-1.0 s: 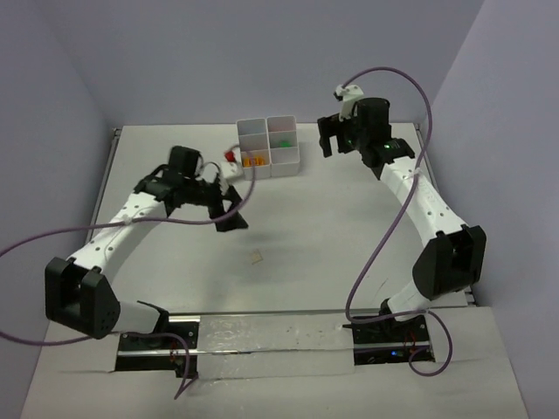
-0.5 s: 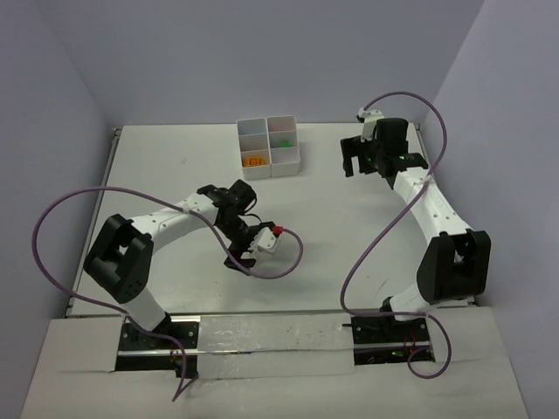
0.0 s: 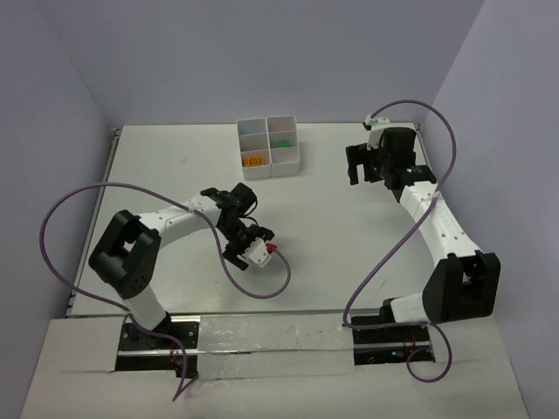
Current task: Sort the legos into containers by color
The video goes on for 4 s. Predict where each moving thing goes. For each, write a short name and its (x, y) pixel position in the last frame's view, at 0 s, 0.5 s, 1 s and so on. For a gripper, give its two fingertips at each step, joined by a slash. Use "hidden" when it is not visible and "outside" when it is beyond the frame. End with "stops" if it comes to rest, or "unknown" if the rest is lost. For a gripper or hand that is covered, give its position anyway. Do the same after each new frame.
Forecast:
robot's left gripper: (263, 248)/(246, 267) (260, 250)/(250, 260) (258, 251)/(251, 257) (285, 167)/(287, 175) (282, 147)/(287, 154) (282, 146)/(286, 153) (281, 150)/(285, 157) (278, 143)/(287, 158) (266, 108)/(287, 128)
robot's right gripper: (349, 172)/(378, 165) (351, 172)/(380, 165) (354, 173)/(382, 166) (354, 166)/(383, 160) (353, 161)/(381, 156) (353, 162)/(381, 156) (352, 162)/(381, 157) (352, 160)/(380, 155) (346, 157)/(374, 152)

